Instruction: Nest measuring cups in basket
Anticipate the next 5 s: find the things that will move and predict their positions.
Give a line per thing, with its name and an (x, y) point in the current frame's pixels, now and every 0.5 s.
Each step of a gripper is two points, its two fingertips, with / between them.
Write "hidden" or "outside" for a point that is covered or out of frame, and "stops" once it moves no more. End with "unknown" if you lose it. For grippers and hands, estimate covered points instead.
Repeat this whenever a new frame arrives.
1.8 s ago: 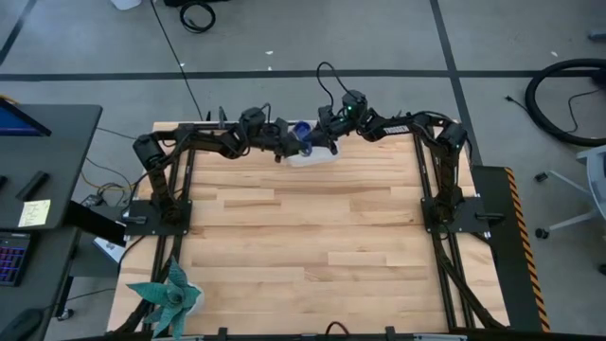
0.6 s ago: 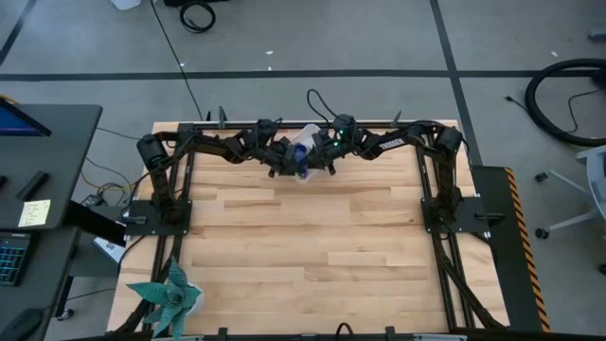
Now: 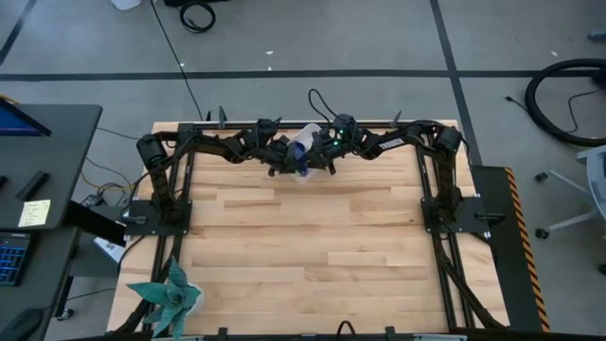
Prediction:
white plastic basket: (309, 152) (309, 151) (308, 148) (307, 143) stops
blue measuring cup: (299, 156) (300, 152) (300, 150) (299, 149) (297, 149) (297, 148) (310, 147) (319, 146) stops
robot's left gripper: (302, 167)/(305, 165) (304, 167)/(306, 165) (304, 166)/(306, 164) (304, 164)/(306, 162) (302, 164)/(304, 162) (302, 162)/(305, 159) (306, 159)/(308, 155) (305, 159)/(307, 156) (300, 139)/(298, 136) (258, 127)/(250, 129) (156, 171)/(144, 178)
robot's right gripper: (297, 165)/(301, 171) (300, 157)/(303, 163) (302, 150)/(304, 157) (304, 146)/(307, 152) (310, 118)/(309, 125) (310, 119)/(309, 127) (310, 125)/(310, 133) (308, 130)/(309, 137) (318, 112)/(314, 117) (354, 91)/(345, 92) (418, 104)/(405, 97)

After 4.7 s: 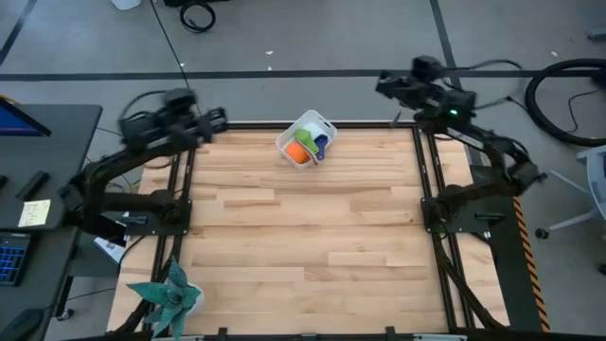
robot's left gripper: (219, 140)/(209, 144) (124, 194)/(111, 202) (77, 241)/(66, 250) (94, 244)/(85, 253) (168, 211)/(160, 219) (200, 195)/(195, 203) (227, 176)/(225, 183) (231, 177)/(229, 184) (231, 185)/(228, 192) stops
robot's right gripper: (386, 90)/(375, 87) (428, 110)/(416, 101) (443, 118)/(433, 107) (440, 129)/(431, 119) (430, 134)/(424, 124) (419, 136)/(415, 126) (404, 141)/(402, 133) (395, 153)/(394, 146) (411, 152)/(409, 142) (409, 156)/(404, 148) (408, 158)/(403, 150)

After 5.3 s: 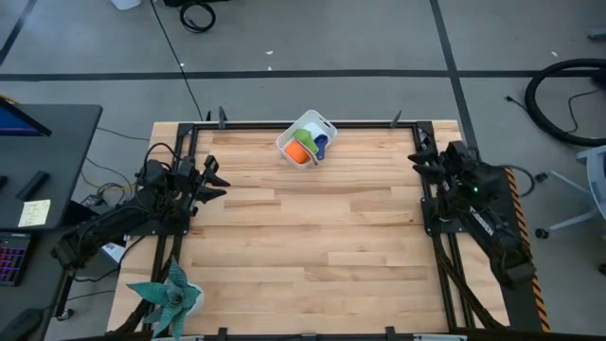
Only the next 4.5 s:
robot's left gripper: (231, 185)/(228, 191) (231, 185)/(228, 191) (213, 190)/(210, 198) stops
robot's right gripper: (412, 163)/(407, 154) (420, 174)/(415, 163) stops

